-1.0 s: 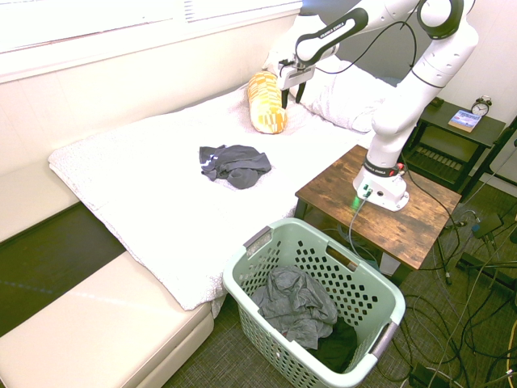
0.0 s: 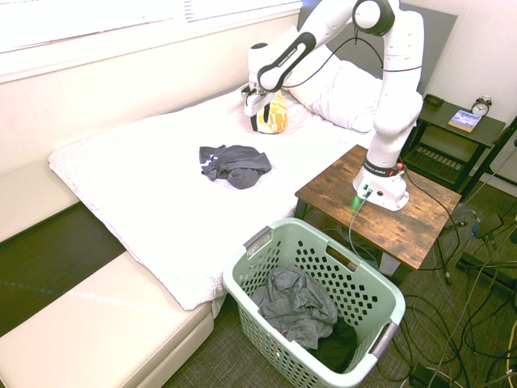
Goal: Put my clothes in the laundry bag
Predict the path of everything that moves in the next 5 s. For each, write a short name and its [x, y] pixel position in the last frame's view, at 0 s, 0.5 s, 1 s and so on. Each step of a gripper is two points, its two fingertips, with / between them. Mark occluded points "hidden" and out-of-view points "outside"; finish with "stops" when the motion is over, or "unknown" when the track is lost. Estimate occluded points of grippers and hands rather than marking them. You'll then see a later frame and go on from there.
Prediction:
dark gray shirt: [236, 165] [236, 165] [234, 166] [234, 166] [233, 165] [233, 165] [232, 164] [230, 167] [230, 179] [250, 198] [310, 233]
robot gripper: [255, 131]/[266, 122] [243, 154]/[252, 146] [237, 175]/[246, 167] [235, 175]/[244, 168] [236, 172]/[240, 168] [237, 171]/[239, 168] [234, 168]/[236, 165] [229, 168]/[231, 165] [227, 181]/[229, 178] [249, 198]/[249, 195] [317, 225]/[316, 221]

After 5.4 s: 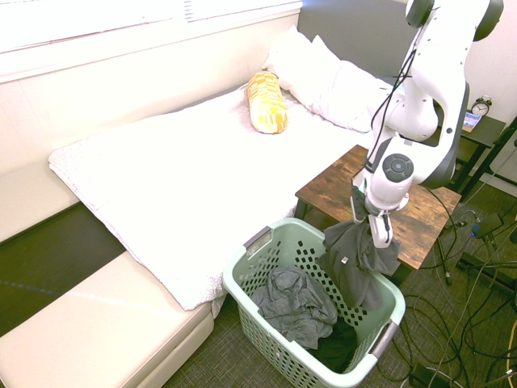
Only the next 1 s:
dark gray shirt: [358, 260] [326, 306] [315, 321]
robot gripper: [371, 247]/[370, 242] [364, 250]/[360, 232] [322, 224]/[322, 203]

